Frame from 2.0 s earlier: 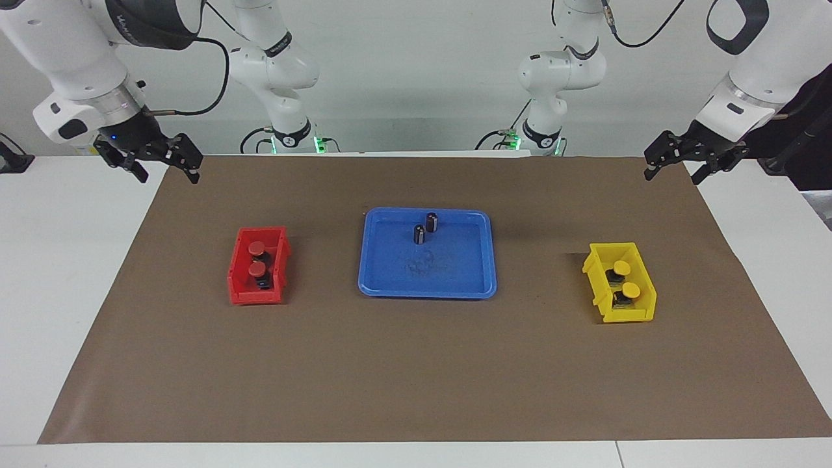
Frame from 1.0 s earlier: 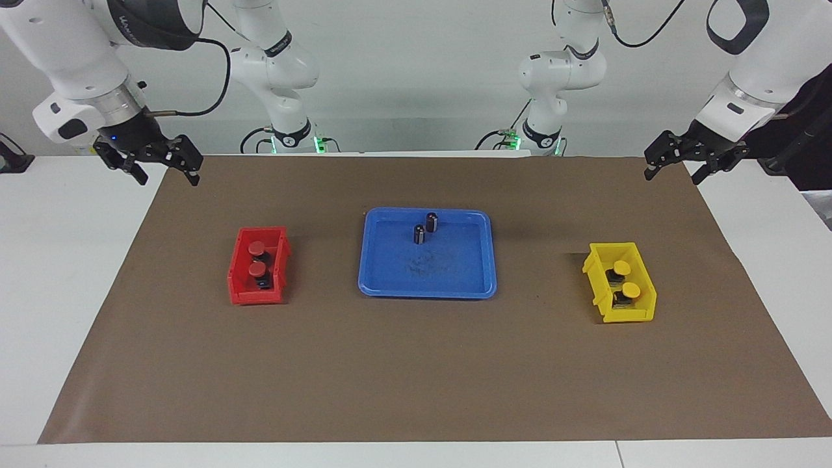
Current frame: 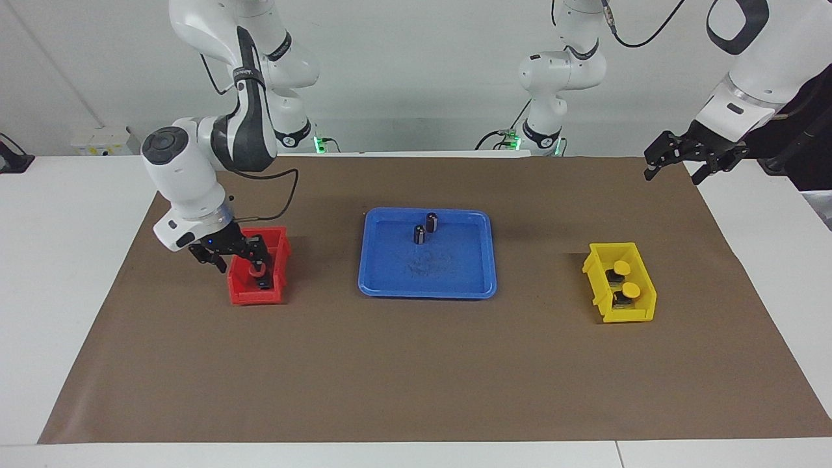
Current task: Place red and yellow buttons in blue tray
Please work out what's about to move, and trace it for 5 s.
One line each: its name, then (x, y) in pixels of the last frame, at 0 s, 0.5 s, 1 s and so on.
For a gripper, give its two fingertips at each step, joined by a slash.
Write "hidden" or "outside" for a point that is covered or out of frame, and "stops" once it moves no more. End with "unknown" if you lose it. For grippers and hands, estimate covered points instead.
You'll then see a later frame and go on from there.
red push button: (259, 274) (259, 274) (258, 273) (256, 257) (383, 257) (420, 262) stops
yellow push button: (627, 294) (627, 294) (627, 294) (627, 294) (627, 294) (627, 294) (627, 294) (622, 288) (609, 273) (515, 260) (458, 258)
robot's left gripper: (651, 177)/(695, 181) (651, 177)/(695, 181) (651, 177)/(695, 181) (644, 177)/(689, 181) (643, 214)/(684, 216) (630, 266)/(661, 267) (625, 286)/(654, 287) (620, 295)/(647, 296) (638, 278)/(655, 278) (476, 258)/(493, 257) (452, 263)/(468, 262)
robot's right gripper: (225, 270)/(258, 269) (239, 271)/(265, 270) (247, 274)/(264, 274) (244, 258)/(262, 256) (370, 256)/(388, 257) (409, 264)/(425, 265) (405, 265)/(432, 267) (309, 261)/(343, 264) (239, 240)/(269, 238) (241, 250)/(266, 248) (247, 254)/(268, 252)

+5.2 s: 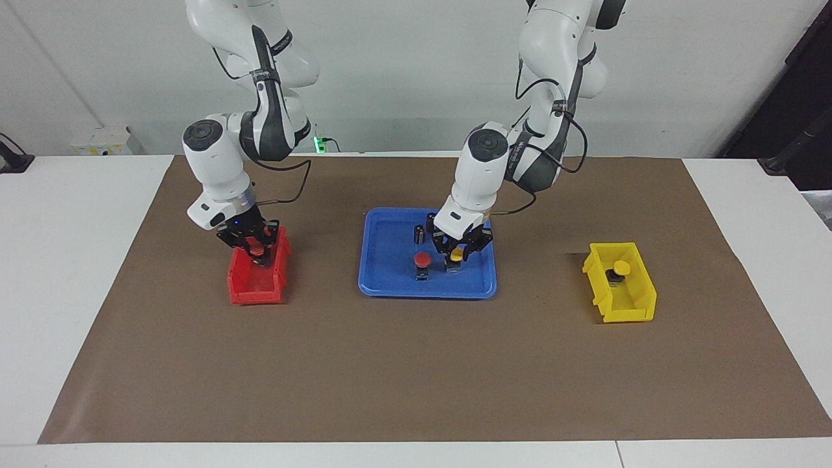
red push button: (259, 252) (252, 248) (349, 250) (379, 257) (383, 263) stops
yellow push button: (619, 272) (619, 272) (619, 272) (619, 272) (619, 272) (615, 258) (600, 241) (483, 235) (477, 248) stops
robot's left gripper: (447, 262)/(462, 261) (459, 235)/(495, 232) (597, 248)/(634, 248) (610, 269)/(638, 268) (612, 272)/(639, 272) (618, 275)/(634, 274) (597, 239)/(614, 238) (478, 236)/(493, 235) (470, 252)/(484, 251) (473, 254)/(488, 253) (466, 252)/(496, 249)
robot's right gripper: (251, 254)/(267, 253) (242, 246)/(259, 244) (336, 247)/(354, 246) (379, 263)/(395, 262) (374, 263)/(390, 262) (332, 257)/(371, 260) (204, 206)/(250, 213) (156, 179)/(203, 184) stops

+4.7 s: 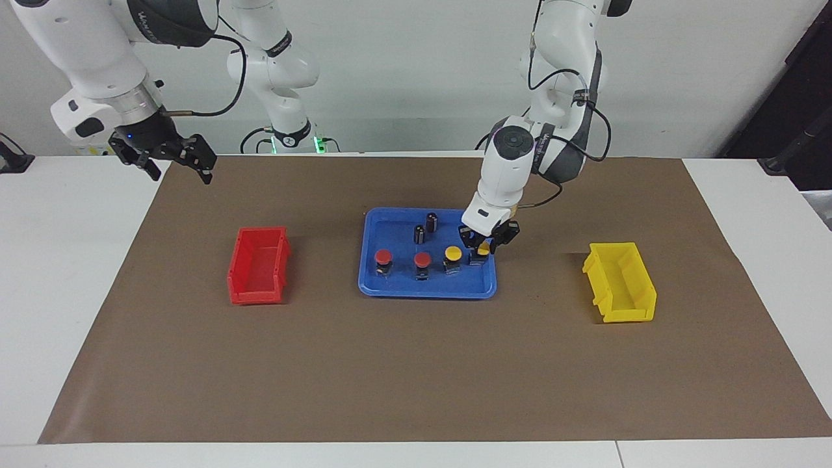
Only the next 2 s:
robot's left gripper: (474, 255)/(489, 254) (466, 243)/(501, 240) (516, 209)/(556, 209) (604, 192)/(646, 191) (644, 173)/(686, 171)

